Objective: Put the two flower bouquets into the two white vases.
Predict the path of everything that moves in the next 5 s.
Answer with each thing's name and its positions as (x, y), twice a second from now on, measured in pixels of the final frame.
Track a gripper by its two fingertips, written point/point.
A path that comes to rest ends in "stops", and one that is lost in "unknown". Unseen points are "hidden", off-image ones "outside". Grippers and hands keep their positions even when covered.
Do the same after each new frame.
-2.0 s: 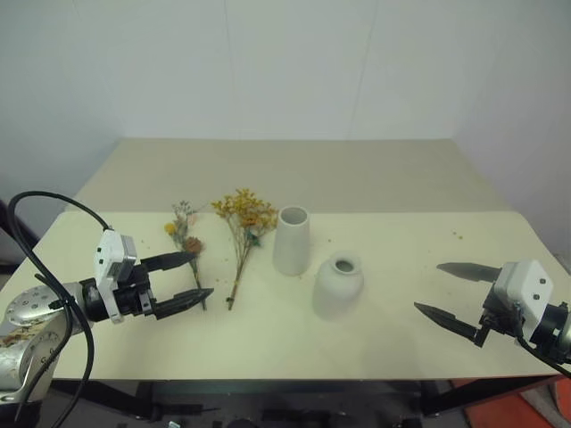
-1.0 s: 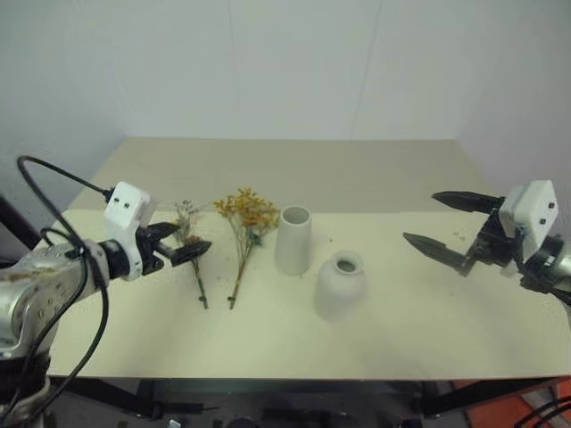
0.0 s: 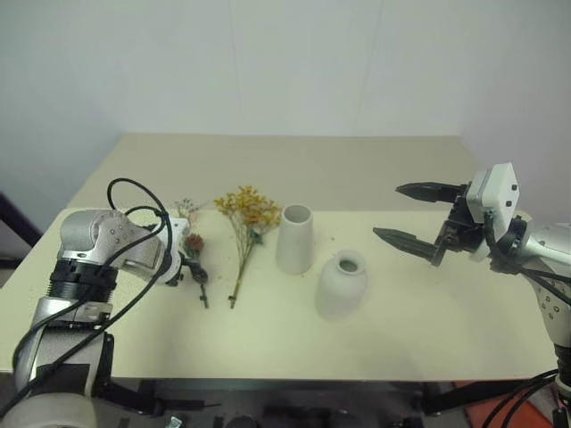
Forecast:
mixed dried bouquet with pine cone: (188, 248) (191, 246) (186, 241) (226, 110) (318, 96) (310, 145) (313, 190) stops
yellow flower bouquet: (244, 240) (244, 240) (244, 240) (244, 240) (244, 240) (244, 240) (244, 240) (244, 239) (244, 239) (244, 235) (233, 139)
left gripper: (189, 263)/(205, 280) (196, 268)/(204, 272) (181, 261)/(187, 263) (234, 167)/(240, 170) (308, 167)/(314, 170) (304, 178)/(318, 188) (225, 210)/(253, 226) (220, 241)/(243, 250) (228, 254)/(243, 261) (235, 265)/(241, 267) (235, 184)/(241, 187)
right gripper: (395, 189)/(372, 229) (392, 193)/(370, 235) (394, 196)/(372, 235) (396, 202)/(374, 242) (393, 206)/(372, 244) (393, 207)/(372, 244) (392, 209)/(371, 247) (383, 210)/(367, 250) (376, 214)/(363, 255) (370, 217)/(360, 259) (381, 223)/(370, 261)

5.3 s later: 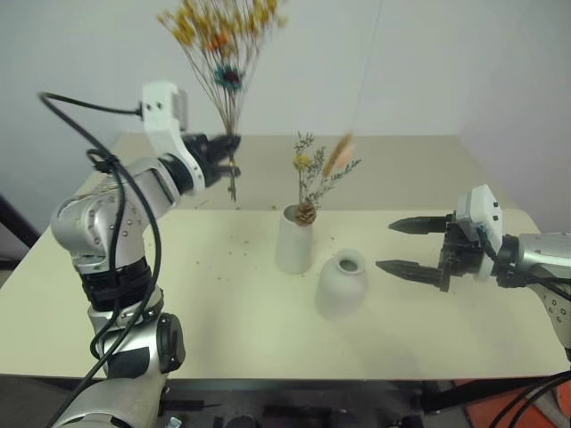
mixed dried bouquet with pine cone: (313, 190) (313, 190) (313, 190) (313, 190) (313, 190) (312, 190) (310, 189) (307, 185) (304, 181) stops
yellow flower bouquet: (227, 81) (287, 87) (345, 107) (371, 127) (390, 148) (391, 166) (379, 179) (377, 185) (370, 187) (366, 200) (370, 218)
left gripper: (236, 136)/(241, 138) (302, 152)/(307, 155) (350, 178)/(354, 181) (363, 198)/(367, 201) (369, 218)/(373, 222) (358, 223)/(368, 234) (326, 217)/(345, 239) (296, 215)/(316, 246) (278, 218)/(294, 253) (256, 230)/(270, 265) (228, 243)/(238, 278)
right gripper: (387, 226)/(376, 263) (395, 227)/(380, 262) (399, 229)/(383, 264) (401, 229)/(384, 264) (402, 228)/(384, 263) (402, 228)/(383, 263) (400, 227)/(383, 262) (391, 227)/(375, 260) (374, 221)/(362, 253) (383, 231)/(373, 263) (404, 254)/(393, 285)

